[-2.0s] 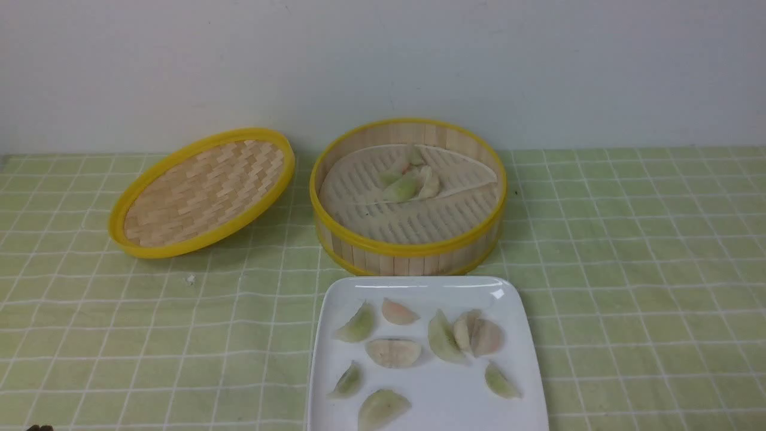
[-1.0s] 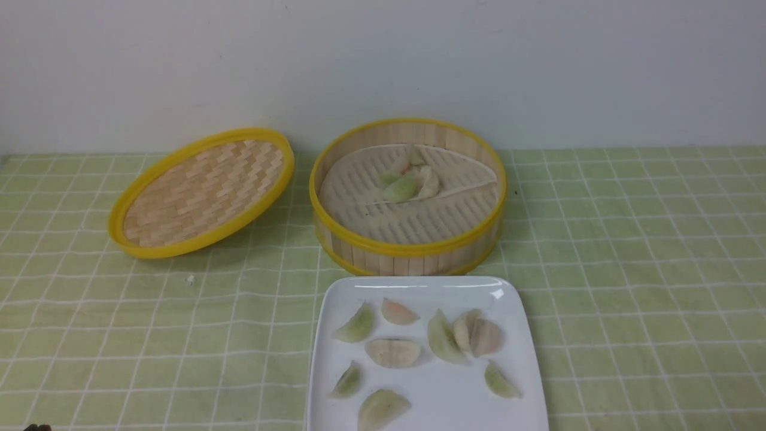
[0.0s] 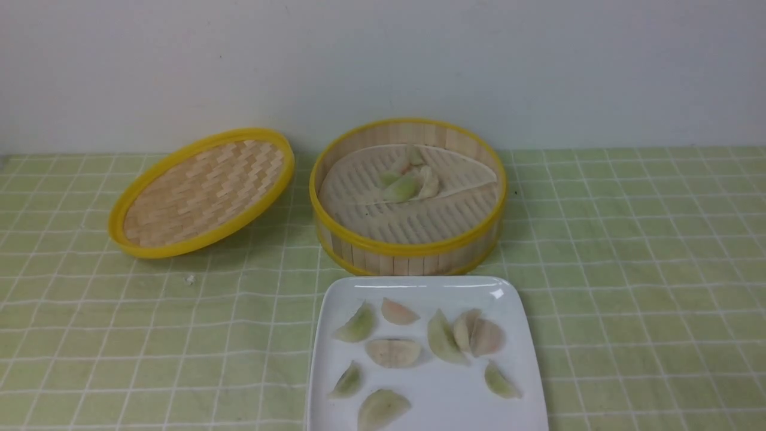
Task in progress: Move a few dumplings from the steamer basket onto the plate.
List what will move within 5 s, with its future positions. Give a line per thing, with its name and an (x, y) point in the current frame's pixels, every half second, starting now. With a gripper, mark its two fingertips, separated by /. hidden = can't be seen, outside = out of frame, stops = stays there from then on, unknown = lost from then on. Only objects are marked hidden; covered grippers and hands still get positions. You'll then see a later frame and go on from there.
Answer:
green dumpling: (403, 188) (403, 188) (403, 188) (404, 188) (404, 181) (397, 178) (373, 272) (355, 351) (366, 367) (372, 377) (372, 377)
robot's left gripper: outside (209, 239)/(209, 239) (364, 169)/(364, 169) (377, 166)/(396, 178) (386, 187)/(405, 198) (395, 149)/(396, 150) (370, 168)/(371, 168) (338, 365)/(339, 365) (355, 354)/(378, 371) (328, 264)/(329, 265) (49, 156)/(49, 156)
robot's right gripper: outside outside outside outside outside outside outside outside outside (635, 200)/(635, 200) (477, 166)/(487, 164)

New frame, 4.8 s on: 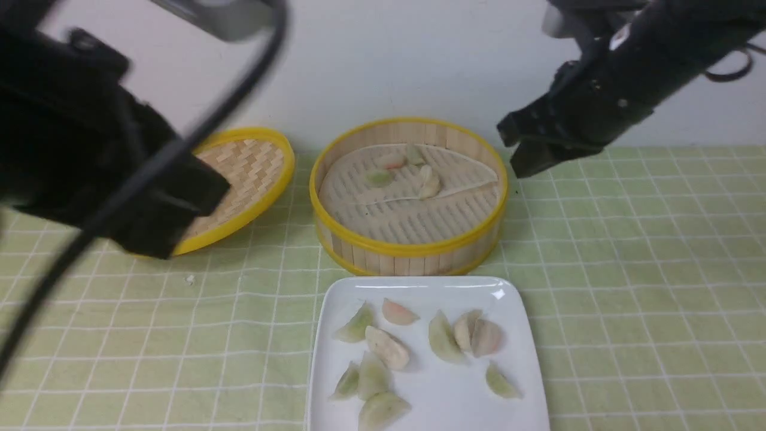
white dumpling: (426, 183) (428, 184) (426, 182) (422, 178) (418, 174) (415, 174) (423, 120) (466, 242) (431, 390) (443, 418) (443, 418)
robot's left gripper: (207, 192)/(207, 192) outside outside outside outside outside outside outside outside outside outside
robot's right gripper: (520, 169)/(521, 168) (428, 169)/(456, 163) (417, 188)/(445, 180) (438, 124)/(438, 124) (428, 150)/(443, 143) (415, 185)/(434, 172) (431, 126)/(441, 122) (487, 253)/(499, 249) (446, 397)/(458, 390) (462, 408)/(500, 384) (574, 247)/(577, 245)

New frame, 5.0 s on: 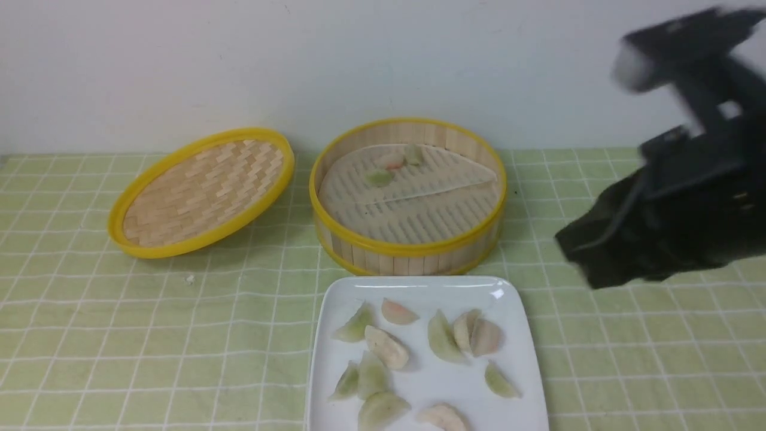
robot's right gripper: (574, 247)/(577, 245) outside outside outside outside outside outside outside outside outside outside

